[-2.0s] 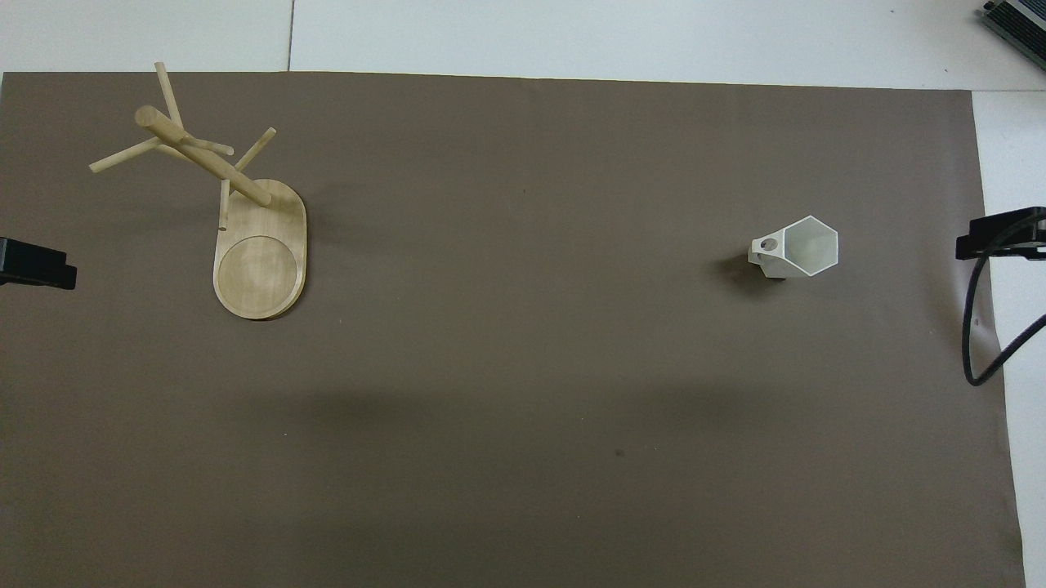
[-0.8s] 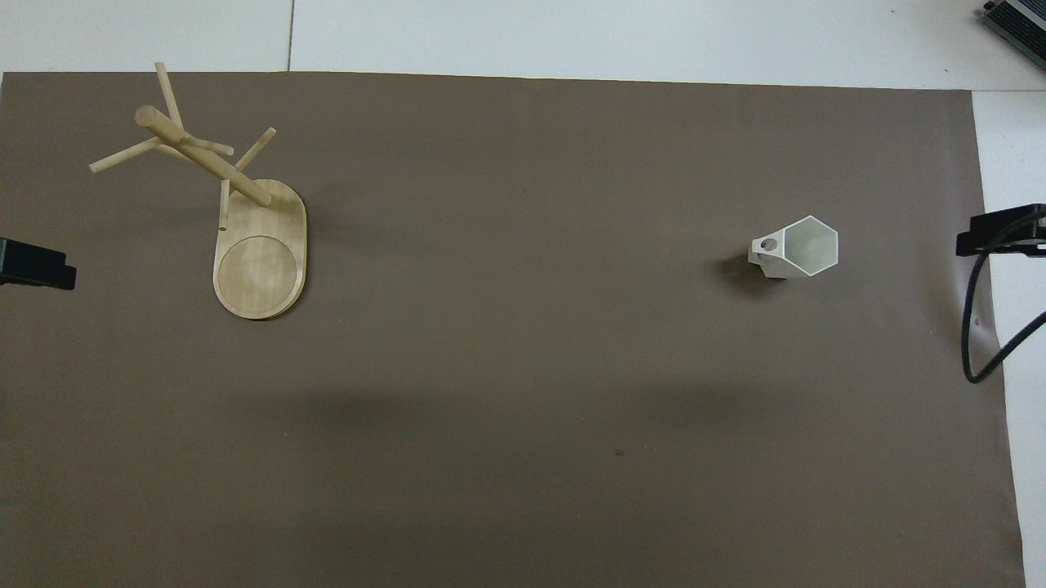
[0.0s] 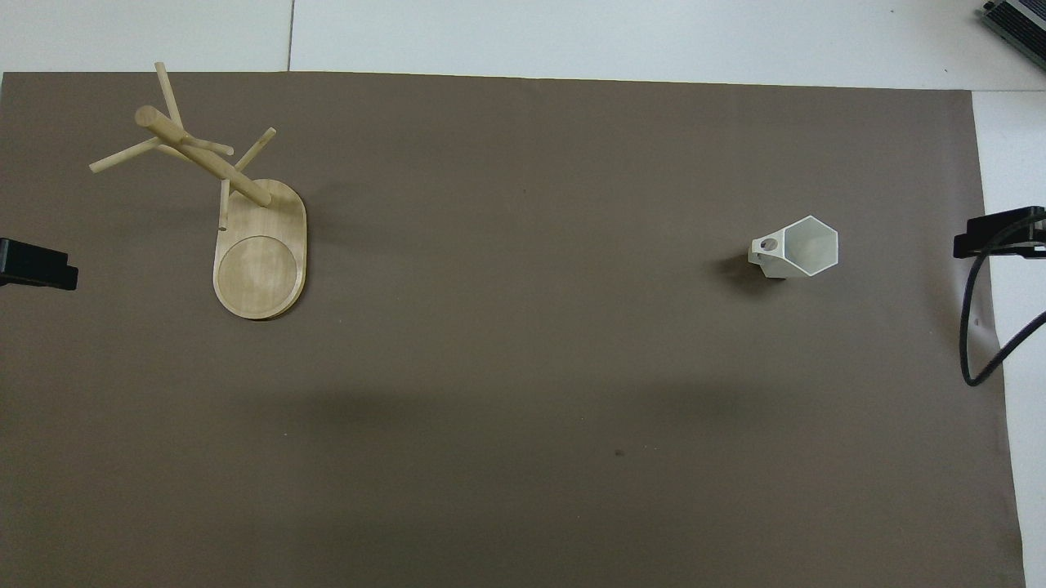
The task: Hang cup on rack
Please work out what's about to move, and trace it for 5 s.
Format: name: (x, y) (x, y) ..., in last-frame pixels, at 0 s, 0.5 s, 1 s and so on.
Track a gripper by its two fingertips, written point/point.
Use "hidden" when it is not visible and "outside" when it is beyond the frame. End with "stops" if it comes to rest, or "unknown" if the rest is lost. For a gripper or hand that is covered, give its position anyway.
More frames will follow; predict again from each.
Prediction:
white hexagonal cup: (798, 250) (798, 250) (798, 250) (798, 250) (798, 250) (796, 247) (796, 243) (807, 221) (750, 176) (636, 156) (534, 170)
robot's left gripper: (64, 277)/outside (62, 277)/outside (61, 277)/outside (61, 277)/outside (60, 277)/outside (60, 277)/outside (60, 277)/outside (59, 277)/outside (60, 277)/outside (58, 278)/outside (89, 278)/outside
robot's right gripper: outside/(963, 246) (999, 237)/(915, 237) (917, 236)/(847, 236) (861, 235)/(802, 234) (850, 238)/(799, 238) (827, 239)/(809, 239) (820, 241)/(815, 241) (841, 228)/(835, 228) (794, 177)/(788, 177) (665, 144)/(659, 145) (556, 160)/(550, 163)

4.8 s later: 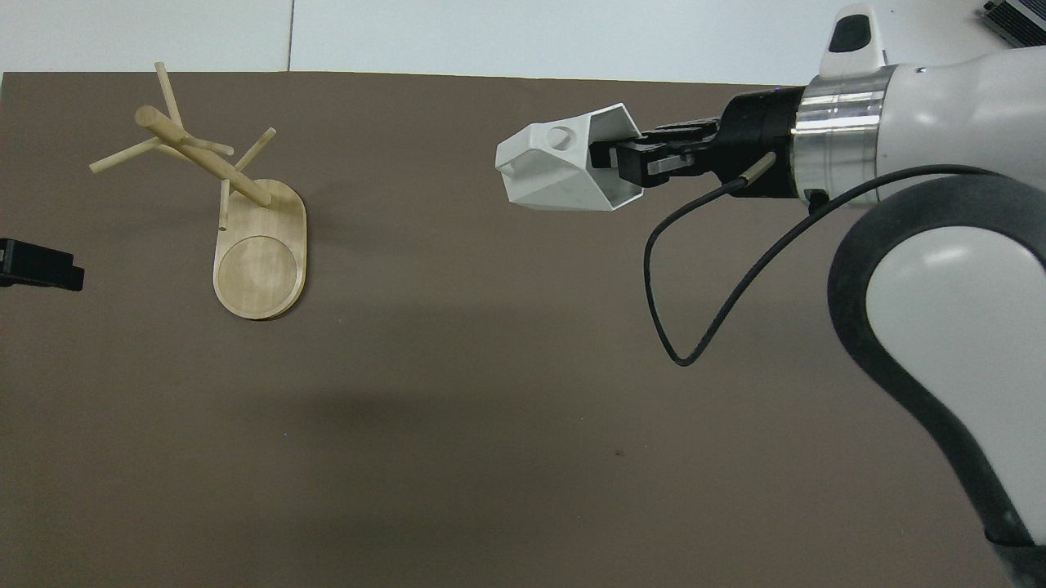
white hexagonal cup: (574, 162) (470, 183) (378, 195) (344, 199) (330, 206) (329, 207) stops
robot's left gripper: (69, 278)/outside (119, 277)/(38, 266) (137, 305)/(74, 261) (125, 302)/(76, 237) (164, 227)/(106, 164) (202, 209)/(148, 147) (240, 252)/(208, 173) (287, 262)/(262, 178) (312, 268)/(289, 181) stops
robot's right gripper: (605, 151)/(599, 154) (478, 169)/(472, 172) (409, 181)/(403, 183) (377, 187)/(370, 189) (367, 194)/(360, 197) (366, 196)/(359, 198) (361, 200)/(354, 202) stops

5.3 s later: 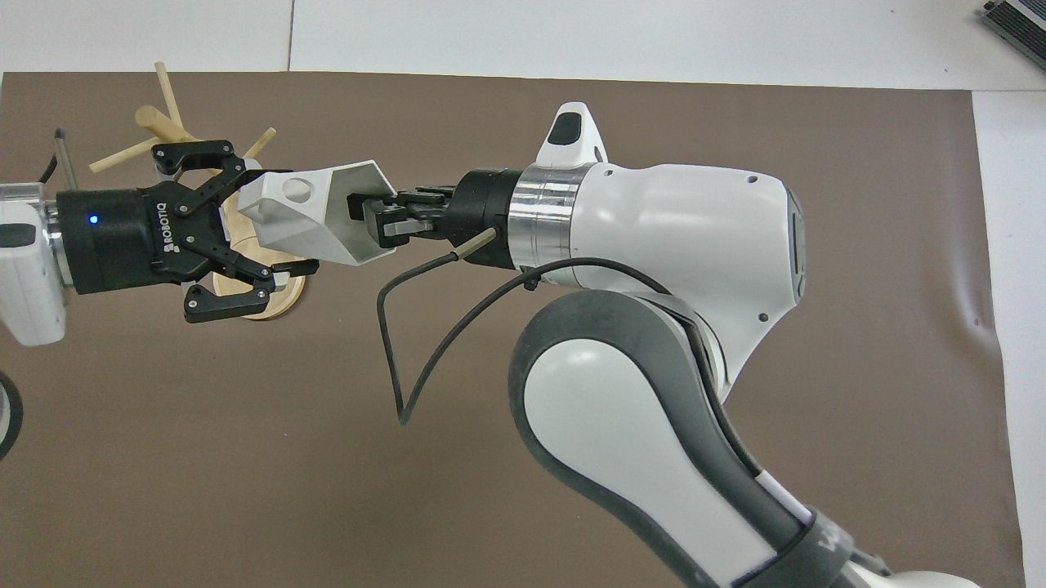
robot's right gripper: (361, 204)/(354, 206) (364, 203)/(352, 206) (385, 197)/(340, 205) (406, 192)/(335, 201) (403, 196)/(331, 202) (403, 197)/(331, 202) (403, 197)/(331, 202) (408, 199)/(336, 205) (450, 206)/(380, 213) (479, 206)/(411, 213) (479, 208)/(411, 215)

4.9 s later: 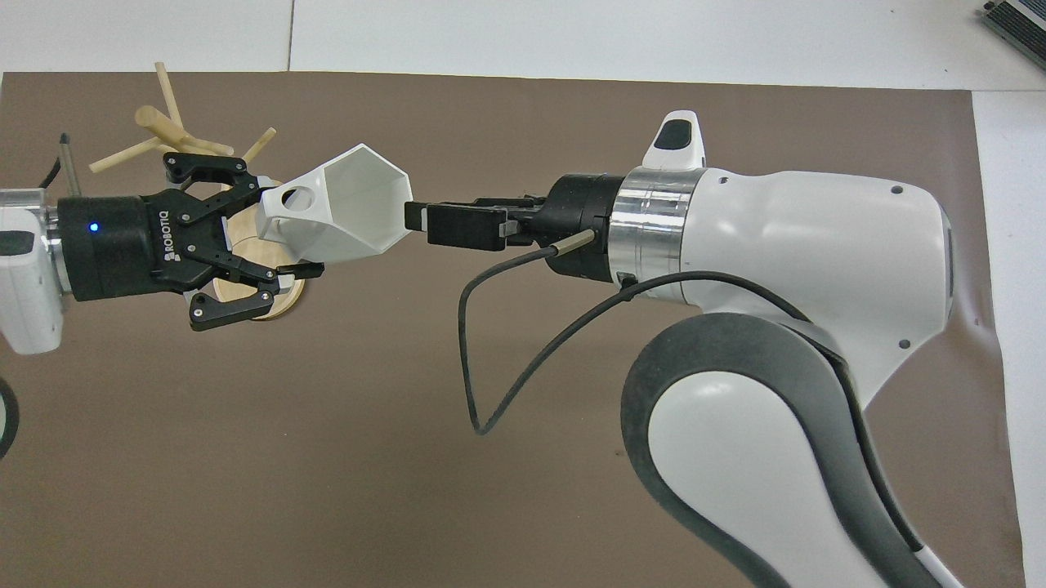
white hexagonal cup: (337, 207) (337, 207) (333, 206) (318, 206) (294, 201) (275, 192) (265, 182) (265, 177) (265, 172) (261, 164) (255, 161)
robot's left gripper: (319, 263)/(303, 196) (318, 263)/(303, 196) (313, 261)/(297, 195) (293, 262)/(276, 198) (279, 255)/(255, 198) (264, 246)/(233, 198) (256, 232)/(215, 200) (274, 227)/(232, 202) (275, 215)/(232, 196) (274, 204)/(231, 190) (270, 193)/(229, 186)
robot's right gripper: (479, 208)/(411, 215) (479, 208)/(412, 215) (498, 209)/(434, 214) (514, 205)/(453, 207) (537, 200)/(477, 203) (800, 185)/(735, 197) (921, 222)/(844, 228) (935, 228)/(855, 231) (942, 225)/(862, 227) (997, 227)/(910, 226) outside/(957, 249)

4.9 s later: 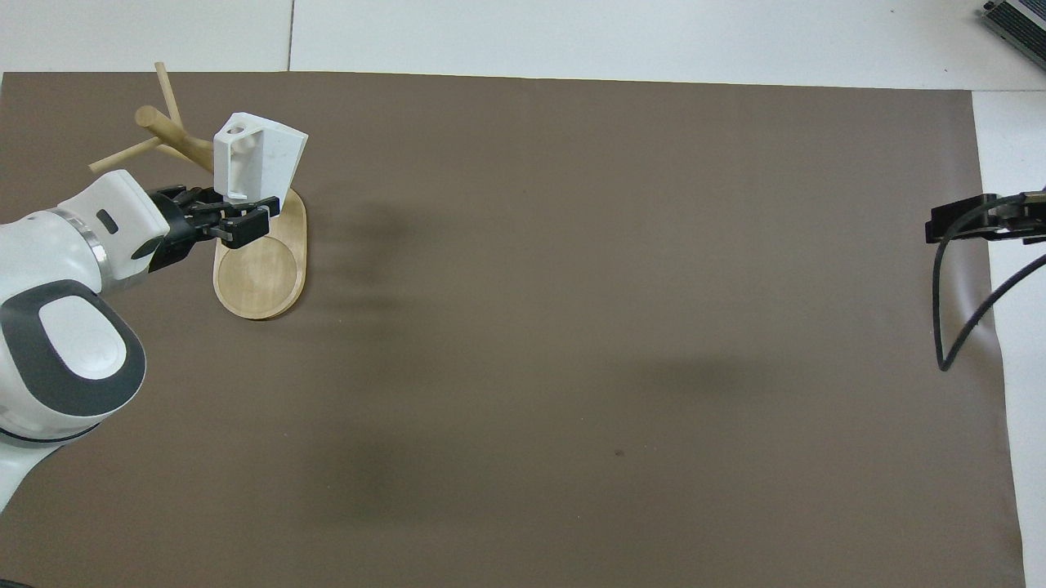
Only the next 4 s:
white hexagonal cup: (258, 162) (243, 157) stops
robot's left gripper: (272, 195)/(230, 186) (263, 190)/(223, 191) (253, 187)/(218, 195) (257, 183)/(211, 198) (228, 198)/(176, 205) (156, 262)/(79, 250) (103, 280)/(16, 264) (120, 292)/(32, 277) (114, 301)/(24, 287)

